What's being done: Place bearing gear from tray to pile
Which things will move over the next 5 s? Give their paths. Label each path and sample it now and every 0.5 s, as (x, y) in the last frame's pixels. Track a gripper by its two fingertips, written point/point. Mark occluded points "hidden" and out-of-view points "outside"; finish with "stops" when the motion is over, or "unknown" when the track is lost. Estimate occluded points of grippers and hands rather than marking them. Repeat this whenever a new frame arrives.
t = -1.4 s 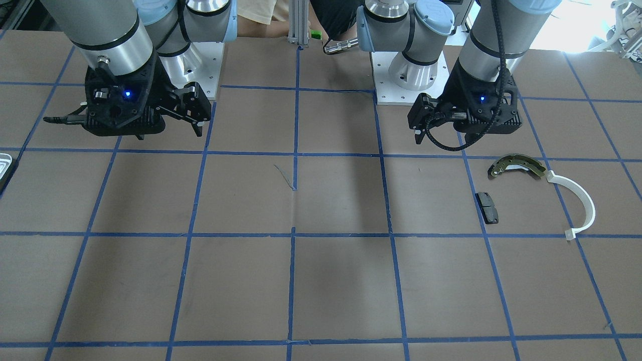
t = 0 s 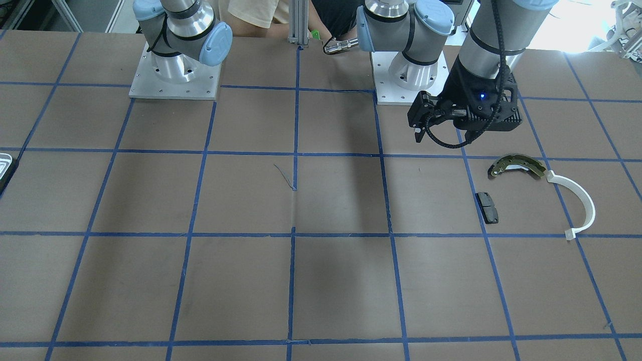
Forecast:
robot's right gripper: outside outside outside outside outside outside outside outside outside (121, 212)/(110, 213) (251, 194)/(242, 194)

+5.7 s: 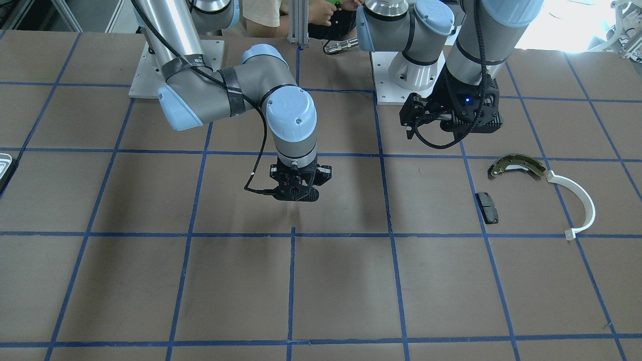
robot's left gripper: (452, 138)/(410, 137) (449, 139)/(406, 138) (410, 154)/(370, 151) (356, 180)/(320, 171) (336, 199)/(302, 189) (330, 206)/(298, 196) (319, 205)/(299, 199) (313, 205)/(305, 202) (350, 211)/(341, 208) (423, 214)/(414, 211) (487, 212)/(477, 210)
robot's right gripper: (307, 189)/(298, 189) (304, 209)/(266, 211) (204, 218)/(160, 226) (90, 217)/(42, 236) (20, 198)/outside outside outside outside outside outside outside

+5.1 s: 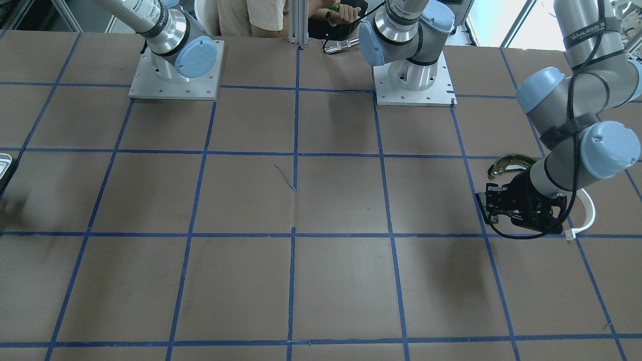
robot's left gripper: (496, 211)/(487, 208) (525, 200)/(517, 198) (523, 199)/(516, 197) (515, 200)/(507, 198) (516, 201)/(508, 199) (533, 200)/(506, 194) (541, 193)/(508, 186) (483, 198)/(446, 193) (416, 192)/(378, 186) (370, 195)/(334, 190) (345, 194)/(312, 187)
robot's right gripper: outside outside (89, 209)/(79, 216) (213, 209)/(203, 213) (294, 194)/(285, 196) (314, 190)/(305, 191) (312, 199)/(280, 201) (269, 196)/(226, 199) (190, 166)/(137, 168) (187, 134)/(135, 137) (187, 120)/(137, 124)

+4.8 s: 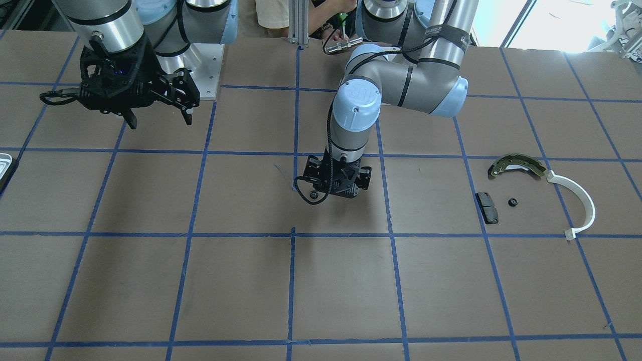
robot's left gripper: (350, 193)/(316, 186) (340, 197)/(307, 188) (333, 199)/(304, 191) (328, 199)/(304, 192) (320, 201)/(311, 198) (366, 207)/(357, 205) (471, 201)/(461, 199) (524, 192)/(515, 191) (531, 196)/(522, 195) stops
robot's right gripper: (188, 124)/(138, 128) (179, 128)/(126, 131) (181, 134)/(128, 138) (181, 131)/(129, 134) stops

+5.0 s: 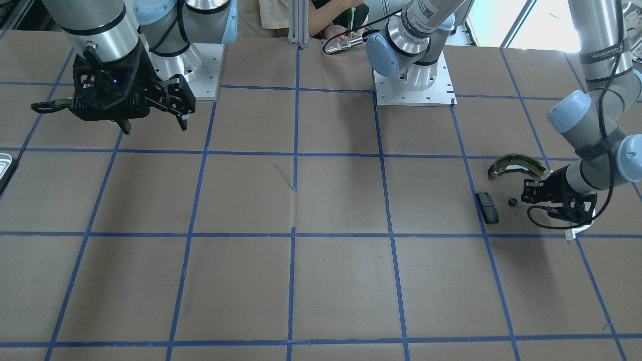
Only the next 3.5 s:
robot's left gripper: (530, 201)/(522, 199) (530, 201)/(522, 199) (537, 200)/(516, 195) (545, 197)/(513, 192) (525, 190)/(489, 188) (486, 162)/(444, 157) (450, 134)/(406, 125) (445, 120)/(401, 111)

